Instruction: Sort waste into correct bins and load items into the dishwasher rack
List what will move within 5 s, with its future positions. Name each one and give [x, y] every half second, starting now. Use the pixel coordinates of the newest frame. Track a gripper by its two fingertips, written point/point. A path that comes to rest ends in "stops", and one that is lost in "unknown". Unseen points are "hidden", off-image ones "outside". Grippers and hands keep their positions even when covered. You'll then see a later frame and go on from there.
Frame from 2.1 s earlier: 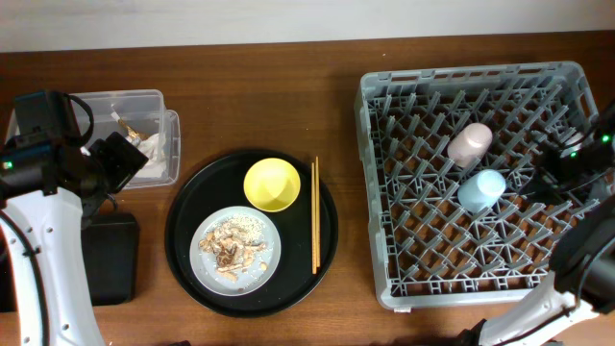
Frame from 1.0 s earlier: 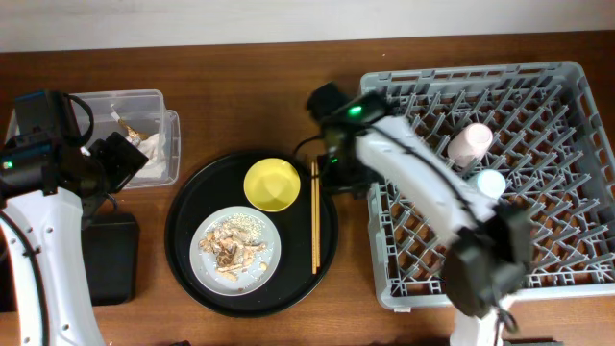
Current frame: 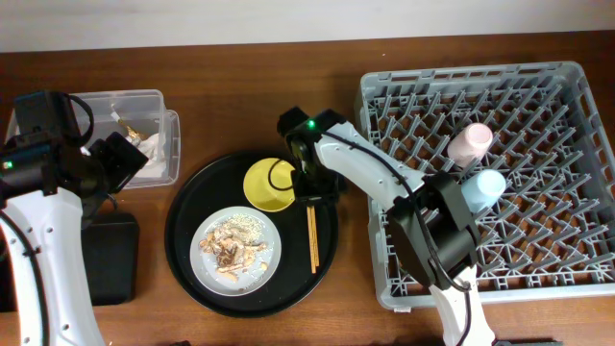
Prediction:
yellow bowl: [271, 185] [272, 185] [272, 185] [270, 186] [304, 149] [375, 111] [442, 158] [478, 212] [471, 220] [477, 219] [491, 224]
robot's right gripper: [311, 205]/[321, 204] [240, 179]/[265, 170] [230, 208]/[253, 194] [242, 203]/[246, 201] [266, 157]/[266, 157] [363, 90]/[363, 90] [479, 160]/[480, 160] [481, 199]/[481, 199] [481, 203]/[481, 203] [503, 197]/[503, 197] [550, 205]/[557, 221]

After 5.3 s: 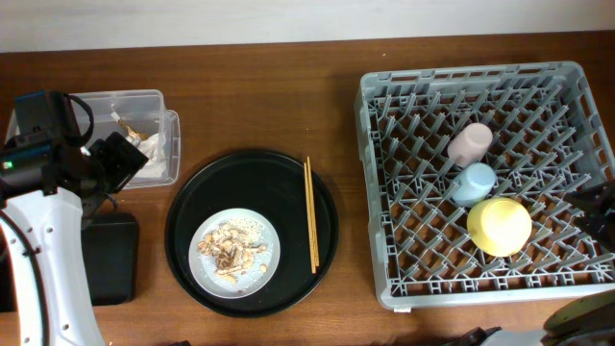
wooden chopstick: [313, 211] [313, 211] [313, 211] [313, 211] [314, 211] [309, 210] [307, 209] [311, 209] [302, 209] [298, 210] [297, 210]
wooden chopstick: [309, 218] [309, 218] [309, 218] [309, 218] [311, 218] [307, 218] [302, 216] [294, 217] stops
robot's right gripper: [567, 197]/[575, 218] [459, 174]/[472, 176] [326, 175]/[345, 173] [308, 195]/[324, 193] [310, 212]/[321, 211] [306, 214]/[307, 214] [299, 205]/[302, 204] [300, 206]/[304, 206] [300, 202]/[317, 200] [295, 199]/[311, 197] [292, 195]/[305, 194]

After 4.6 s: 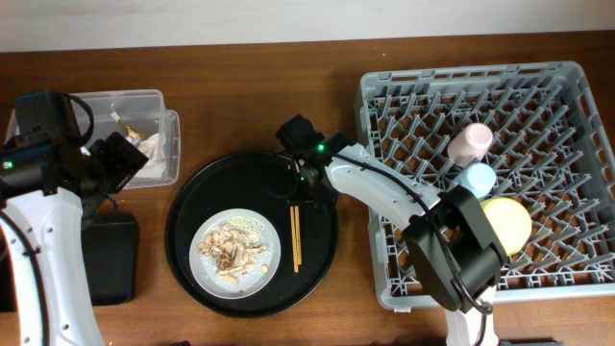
wooden chopstick: [297, 210] [297, 210] [297, 210] [298, 210] [323, 192] [414, 157] [438, 147] [425, 158] stops
robot's right gripper: [292, 199]/[309, 197] [293, 194]/[306, 193] [293, 193]/[303, 192] [294, 196]/[300, 195] [316, 186]/[317, 186] [416, 138]/[416, 138] [435, 129]/[437, 129] [393, 133]/[419, 134] [291, 174]/[315, 171] [289, 210]/[306, 209] [291, 216]/[301, 215]

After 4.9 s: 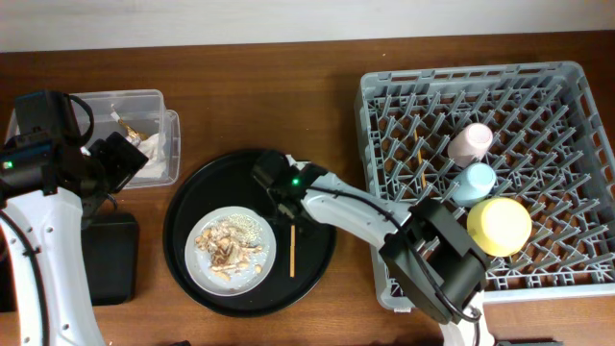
wooden chopstick: [293, 223] [295, 227] [351, 154] [402, 159] [434, 163] stops
robot's left gripper: [97, 205]/[136, 162] [97, 205]/[136, 162] [97, 205]/[136, 162] [97, 205]/[136, 162] [97, 205]/[136, 162] [97, 205]/[136, 162] [97, 205]/[136, 162] [188, 217]/[230, 187] [248, 248]/[281, 238] [252, 249]/[280, 242] [253, 225]/[279, 219]
robot's right gripper: [292, 213]/[302, 213] [297, 219]/[297, 219] [352, 143]/[353, 143] [438, 135]/[447, 135] [422, 146]/[467, 152] [571, 122]/outside [587, 126]/outside stops

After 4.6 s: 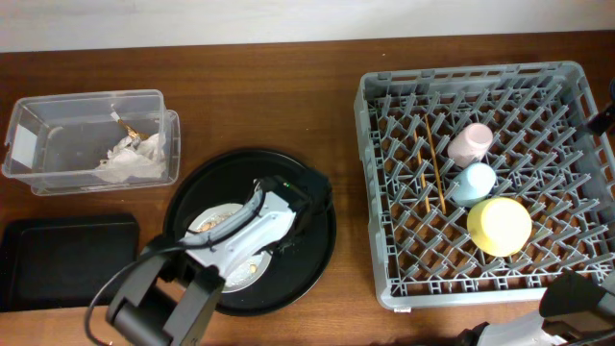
light grey plate: [228, 248] [228, 248] [228, 248] [221, 240] [185, 225] [124, 211] [81, 230] [73, 237] [71, 237] [69, 231] [78, 235]
food scraps: [226, 243] [226, 243] [226, 243] [219, 234] [183, 220] [125, 208] [75, 229] [69, 245] [70, 263] [71, 270] [72, 271]
robot's left gripper: [254, 242]/[282, 236] [254, 224]/[276, 218] [264, 231]/[273, 229] [264, 231]/[264, 231] [238, 212]/[238, 212] [160, 179]/[160, 179] [104, 192]/[104, 192] [79, 192]/[79, 192] [51, 197]/[51, 197] [39, 197]/[39, 197] [33, 204]/[33, 204]

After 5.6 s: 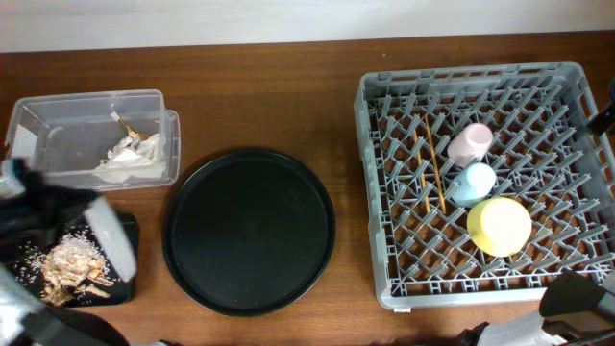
light grey plate: [110, 238] [198, 236] [249, 229] [247, 225] [252, 232] [252, 232] [252, 232] [252, 232] [271, 212] [340, 157] [421, 106]
robot's left gripper: [99, 194]/[99, 194] [250, 203]/[250, 203] [293, 221]/[293, 221] [277, 227]/[291, 228] [217, 189]/[242, 185] [73, 226]/[122, 185] stops
robot's right gripper: [586, 126]/outside [586, 126]/outside [586, 126]/outside [586, 126]/outside [586, 126]/outside [502, 102]/[537, 134] [288, 197]/[329, 186] [278, 227]/[304, 221] [299, 228]/[299, 227] [406, 135]/[406, 135] [461, 116]/[462, 116]

